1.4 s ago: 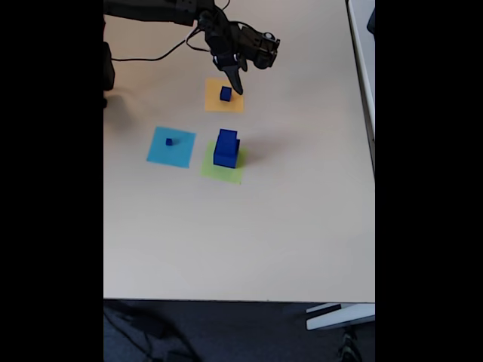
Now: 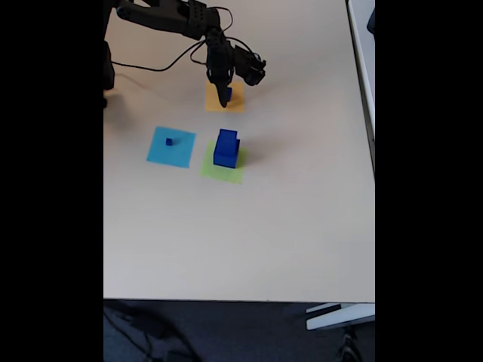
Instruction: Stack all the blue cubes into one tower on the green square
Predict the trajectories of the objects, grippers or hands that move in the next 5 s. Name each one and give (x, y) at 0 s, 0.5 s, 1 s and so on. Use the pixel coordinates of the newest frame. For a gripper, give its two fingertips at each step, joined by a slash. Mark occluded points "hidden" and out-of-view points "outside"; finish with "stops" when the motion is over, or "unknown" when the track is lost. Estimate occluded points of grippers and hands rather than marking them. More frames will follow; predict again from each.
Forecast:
small blue cube: (226, 94) (230, 93) (235, 92) (239, 90) (235, 110) (231, 124) (229, 130) (227, 133) stops
gripper: (229, 87)/(226, 106) (227, 91)/(226, 97) (235, 85)/(234, 91) (243, 90)/(242, 95) (237, 116)/(236, 122) (233, 126)/(231, 132) (231, 130)/(230, 136) (230, 130)/(229, 136) (230, 132)/(228, 140) (230, 131)/(227, 144) (233, 127)/(230, 143)

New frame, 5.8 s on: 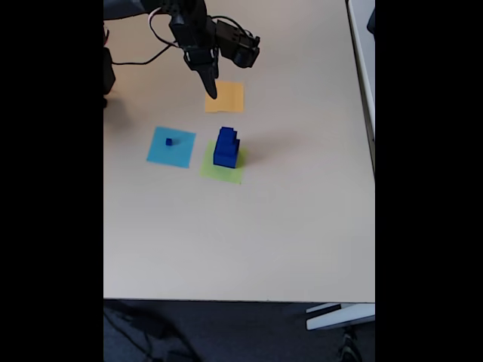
tiny blue cube: (169, 142) (169, 142) (169, 142) (169, 142) (169, 142) (169, 142) (169, 141) (168, 140) (183, 136) (201, 131) (218, 127)
gripper: (219, 79)/(217, 96) (210, 90)/(209, 106) (192, 104)/(192, 120) (180, 121)/(180, 136) (171, 127)/(170, 143) (169, 135)/(166, 151) (171, 139)/(168, 151) (170, 138)/(170, 140) (183, 138)/(182, 139) (201, 128)/(200, 130) (221, 126)/(221, 128)

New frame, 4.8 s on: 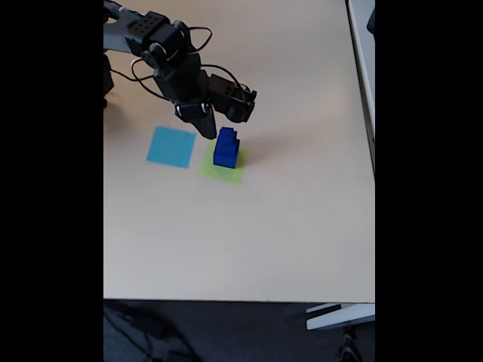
tiny blue cube: (212, 134) (226, 116) (230, 122) (228, 127) (226, 129) stops
gripper: (216, 132)/(215, 134) (229, 116)/(229, 118) (234, 121)/(234, 123) (231, 124)/(231, 126) stops

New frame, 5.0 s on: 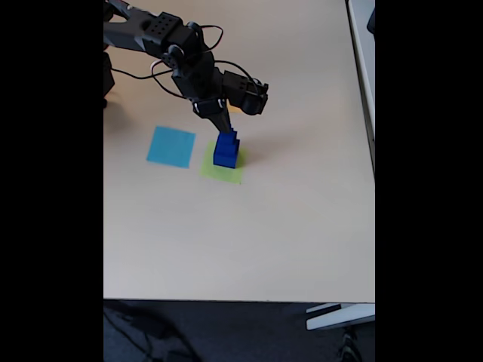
gripper: (230, 127)/(230, 129) (231, 128)/(230, 132) (230, 128)/(229, 133) (233, 102)/(232, 108) (228, 79)/(227, 85) (216, 92)/(215, 100) (213, 91)/(211, 99) (207, 79)/(207, 80) (188, 67)/(188, 67) (187, 73)/(187, 73) (187, 82)/(187, 82)

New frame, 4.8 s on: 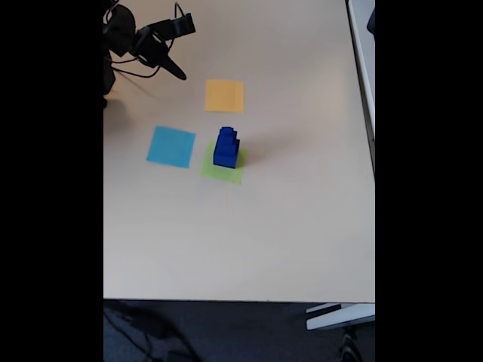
gripper: (187, 79)/(187, 79) (189, 83)/(189, 83) (177, 90)/(177, 90) (172, 90)/(172, 90) stops

